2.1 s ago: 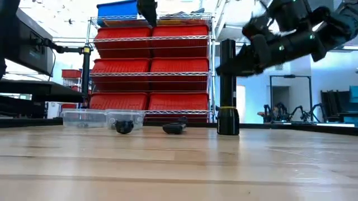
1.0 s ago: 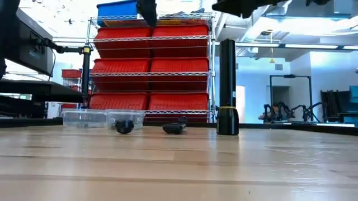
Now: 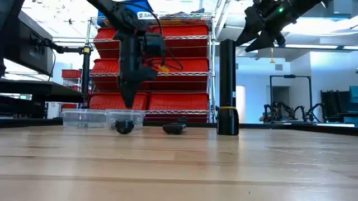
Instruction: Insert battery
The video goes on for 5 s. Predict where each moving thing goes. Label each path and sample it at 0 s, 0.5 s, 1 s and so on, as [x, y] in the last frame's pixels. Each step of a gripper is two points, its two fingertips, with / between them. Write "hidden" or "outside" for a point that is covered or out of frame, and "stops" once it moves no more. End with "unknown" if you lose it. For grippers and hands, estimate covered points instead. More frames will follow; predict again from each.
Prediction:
black flashlight body: [228, 88] [228, 88] [228, 88] [228, 88] [228, 88] [228, 88] [228, 88] [228, 88] [225, 64] [221, 35] [212, 13]
left gripper: [128, 108]/[130, 107] [126, 114]/[129, 113] [124, 120]/[127, 119] [123, 126]/[126, 124] [143, 82]/[147, 78] [164, 37]/[169, 32] [160, 13]/[163, 12] [156, 11]/[159, 10] outside outside outside
right gripper: [235, 45]/[245, 51] [235, 45]/[245, 51] [234, 45]/[245, 51] [234, 45]/[244, 51] [245, 40]/[252, 49] [256, 34]/[260, 47] [257, 59]/[258, 74] [242, 79]/[243, 89] [228, 62]/[230, 69] [217, 37]/[218, 42] [203, 13]/[205, 18]

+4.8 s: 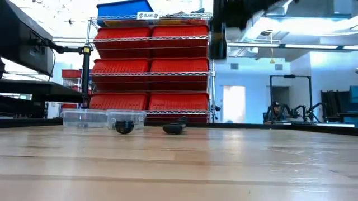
black flashlight body: [219, 18] [203, 7] [202, 5] [201, 5] [201, 5] [202, 7] [203, 10] [206, 15] [210, 20] [211, 20] [206, 11]
right gripper: [210, 21]/[211, 26] [192, 1]/[196, 6] [192, 0]/[195, 4] [193, 0]/[194, 5] [193, 0]/[193, 5] [193, 1]/[194, 8] [192, 4]/[194, 12] [195, 9]/[198, 16] [199, 15]/[202, 21] [201, 18]/[205, 24] outside

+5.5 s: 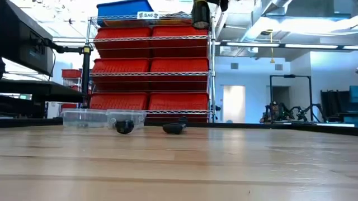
black flashlight body: [201, 2] [204, 1] [202, 0] hidden hidden [223, 1] [217, 0] [211, 5] [205, 12] [215, 37] [230, 68]

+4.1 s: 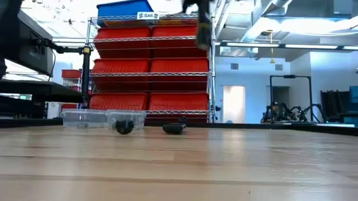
black flashlight body: [204, 13] [218, 43] [233, 74] [243, 92] stops
left gripper: outside outside outside [255, 75]/[261, 70] [254, 76]/[262, 70] [250, 60]/[258, 52] [241, 37]/[249, 29] [205, 19]/[211, 15] [164, 17]/[170, 16] [124, 58]/[137, 56] [120, 79]/[131, 80]

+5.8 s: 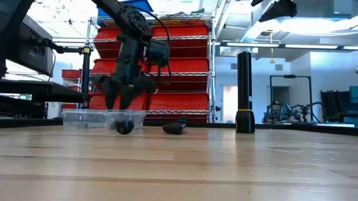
black flashlight body: [245, 93] [245, 93] [245, 93] [245, 93] [245, 93] [245, 93] [245, 93] [245, 93] [245, 93] [239, 80] [225, 48]
silver and black battery: hidden hidden [110, 122] [112, 119] [123, 98] [152, 51] [151, 28] [151, 23] [152, 23] [161, 17] [183, 4]
left gripper: [110, 112]/[121, 112] [109, 118]/[121, 119] [103, 124]/[117, 123] [110, 122]/[116, 122] [121, 103]/[128, 103] [150, 55]/[156, 54] [152, 33]/[156, 31] [153, 29]/[156, 27] [153, 28]/[157, 26] [162, 21]/[166, 19] [184, 7]/[188, 4]
right gripper: [251, 4]/[259, 21] [251, 2]/[258, 20] [253, 0]/[258, 17] [253, 0]/[258, 17] [272, 0]/[276, 4] [266, 23]/[268, 47] [262, 68]/[267, 81] [255, 85]/[258, 93] [240, 92]/[244, 96] [226, 82]/[230, 85] [214, 48]/[218, 54]

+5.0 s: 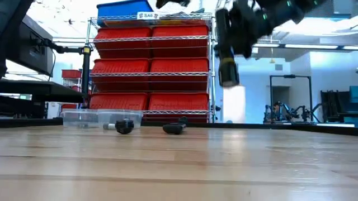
black flashlight body: [225, 48] [214, 8] [209, 10] [209, 8] [208, 7] [208, 7] [208, 7] [215, 15] [218, 49] [221, 84] [223, 90]
silver and black battery: [183, 4] hidden hidden hidden hidden hidden [181, 83] hidden hidden [140, 125] [149, 126]
left gripper: [184, 7]/[188, 4] outside outside outside outside outside outside outside outside [162, 2]/[164, 1] [162, 2]/[164, 1]
right gripper: [214, 48]/[218, 54] [203, 4]/[207, 10] [197, 5]/[200, 12] [197, 3]/[201, 10] [197, 2]/[200, 9] [197, 2]/[200, 9] [197, 2]/[200, 9] [204, 13]/[208, 18] [206, 49]/[210, 54] [208, 86]/[212, 89] [210, 82]/[213, 87]

